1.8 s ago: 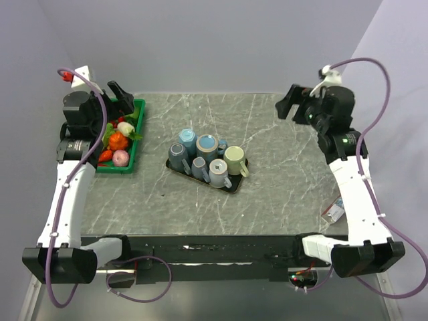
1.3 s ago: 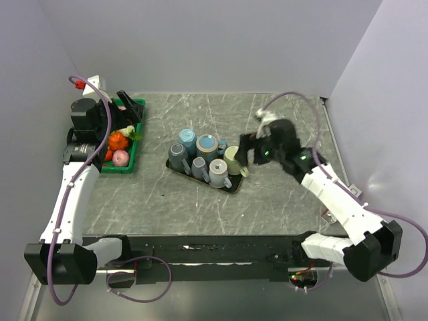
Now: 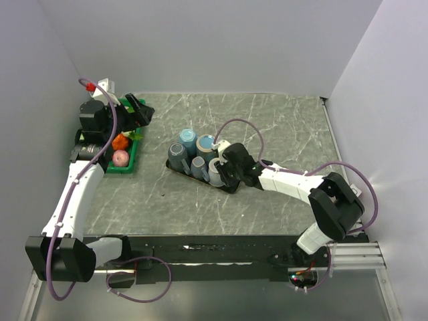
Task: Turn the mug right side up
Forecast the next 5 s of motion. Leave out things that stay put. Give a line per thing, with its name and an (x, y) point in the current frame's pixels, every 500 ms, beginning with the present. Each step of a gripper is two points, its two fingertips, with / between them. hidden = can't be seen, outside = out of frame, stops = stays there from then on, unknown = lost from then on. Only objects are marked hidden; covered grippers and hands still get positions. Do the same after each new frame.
white footed mug: (217, 172) (217, 171) (221, 169) (225, 146) (216, 121) (209, 103) (207, 97) (209, 93) (207, 94) (196, 91) (183, 102)
robot's left gripper: (133, 114)/(153, 109) (133, 117)/(153, 112) (133, 120)/(152, 114) (131, 125)/(148, 114) (178, 125)/(188, 125) (206, 121)/(209, 126) (212, 118)/(212, 119) (209, 114)/(209, 113) (207, 114)/(207, 114) (193, 109)/(195, 109) (164, 113)/(167, 112)
robot's right gripper: (222, 179)/(227, 176) (224, 179)/(226, 178) (228, 181)/(230, 179) (232, 159)/(234, 158) (225, 119)/(227, 118) (213, 116)/(215, 116) (210, 113)/(211, 112) (209, 109)/(211, 109) (209, 109)/(210, 109) (211, 115)/(225, 115) (229, 118)/(248, 121)

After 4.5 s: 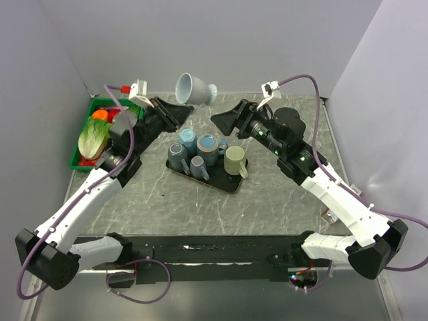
white footed mug: (195, 91) (182, 103) (170, 114) (159, 124) stops
robot's left gripper: (190, 107)/(192, 106) (160, 115)/(163, 115) (154, 124)/(157, 124) (156, 126)/(159, 126) (154, 128)/(162, 128) (150, 130)/(171, 127) (148, 123)/(170, 118) (146, 121)/(167, 114) (146, 124)/(167, 118) (145, 127)/(166, 120) (138, 124)/(159, 117)
robot's right gripper: (213, 116)/(228, 117) (231, 119)/(250, 122) (240, 122)/(259, 126) (245, 120)/(263, 125) (246, 121)/(263, 126) (246, 123)/(264, 128) (219, 160)/(237, 152) (202, 177)/(214, 167) (198, 176)/(206, 169) (203, 172)/(203, 172) (204, 171)/(206, 170)

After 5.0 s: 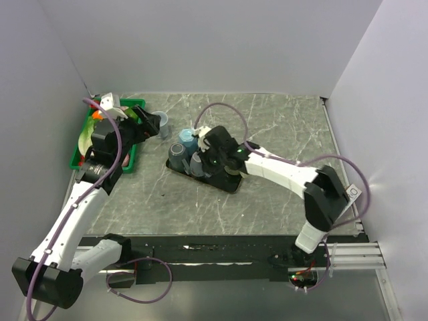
small grey-blue patterned mug: (197, 164) (195, 122) (200, 87) (196, 85) (196, 85) (194, 76) (189, 68) (183, 83) (178, 98) hidden hidden
robot's left gripper: (138, 124)/(159, 116) (144, 113)/(162, 106) (194, 104)/(200, 108) (205, 103)/(203, 113) (204, 106)/(204, 106) (202, 100)/(202, 100) (191, 79)/(192, 79) (178, 106)/(179, 106) (178, 115)/(180, 115) (182, 124)/(183, 124) (179, 130)/(180, 130)
robot's right gripper: (204, 170)/(206, 168) (202, 130)/(204, 129) (205, 99)/(207, 98) (201, 99)/(202, 98) (200, 98)/(202, 97) (197, 104)/(208, 96) (222, 110)/(242, 108) (240, 117)/(260, 118) (241, 119)/(262, 121) (239, 121)/(260, 124) (240, 121)/(260, 124)

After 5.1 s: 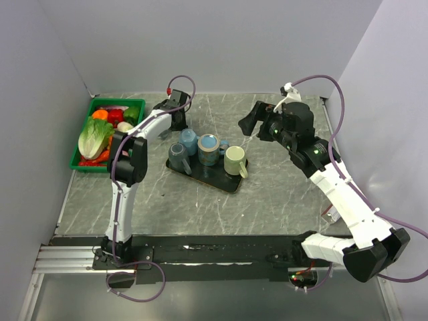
light green mug: (235, 160) (235, 160) (235, 160) (235, 160) (233, 160) (233, 158) (235, 137) (231, 103) (227, 86) (223, 84) (225, 82)
robot's left gripper: (178, 130)/(181, 130) (173, 130)/(186, 129) (171, 111)/(191, 107) (173, 103)/(194, 99) (175, 104)/(196, 100) (178, 107)/(198, 103) (177, 109)/(196, 104) (205, 119)/(214, 111) (217, 110)/(217, 105) (223, 107)/(221, 103) (224, 104)/(224, 103)
robot's right gripper: (240, 122)/(261, 125) (241, 126)/(262, 130) (235, 141)/(256, 140) (233, 162)/(248, 159) (238, 168)/(240, 168) (239, 168)/(241, 168) (237, 146)/(240, 146) (232, 114)/(234, 115) (227, 100)/(228, 101) stops

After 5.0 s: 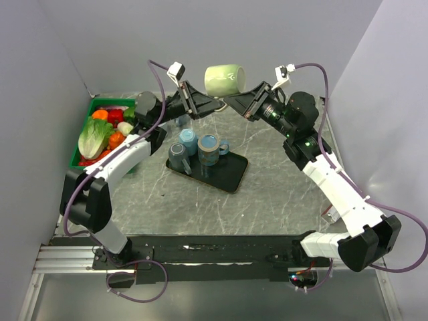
light green mug: (225, 82) (220, 69) (206, 98) (203, 106) (201, 114) stops
robot's left gripper: (224, 104)/(224, 103) (218, 89)/(220, 88) (201, 113)/(203, 113) (198, 117)/(200, 117) (197, 126)/(200, 126) (198, 125)/(202, 126) (194, 122)/(209, 123) (192, 108)/(213, 108) (171, 134)/(194, 129) (178, 157)/(197, 149) (180, 165)/(191, 160)
robot's right gripper: (224, 98)/(226, 99) (228, 108)/(245, 115) (254, 123)/(273, 132) (257, 128)/(276, 138) (254, 130)/(273, 139) (255, 129)/(274, 139) (256, 130)/(275, 140) (251, 135)/(271, 142) (248, 140)/(267, 146) (247, 143)/(266, 149) (248, 145)/(268, 151)

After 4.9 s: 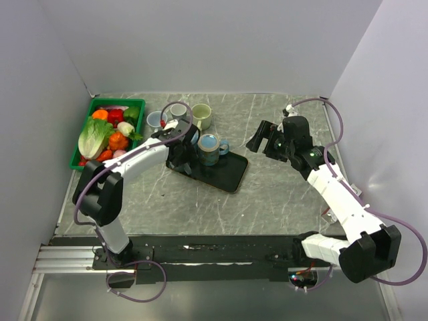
dark grey mug: (179, 157) (179, 157) (177, 155) (184, 131) (196, 106) (204, 101) (207, 101) (206, 100) (204, 98) stops
robot's left gripper: (179, 164)/(191, 159) (185, 165)/(187, 164) (184, 162)/(185, 161) (182, 144)/(184, 144) (205, 117)/(206, 117) (211, 112)/(212, 112) (213, 114)/(214, 114) (213, 113)/(214, 113) (212, 111)/(213, 111) stops
robot's right gripper: (248, 145)/(267, 151) (249, 146)/(269, 152) (247, 146)/(267, 152) (237, 140)/(253, 147) (222, 132)/(227, 140) (207, 139)/(217, 139) (201, 132)/(217, 126) (201, 126)/(214, 123) (201, 124)/(206, 123) (200, 123)/(214, 124) (194, 125)/(209, 125)

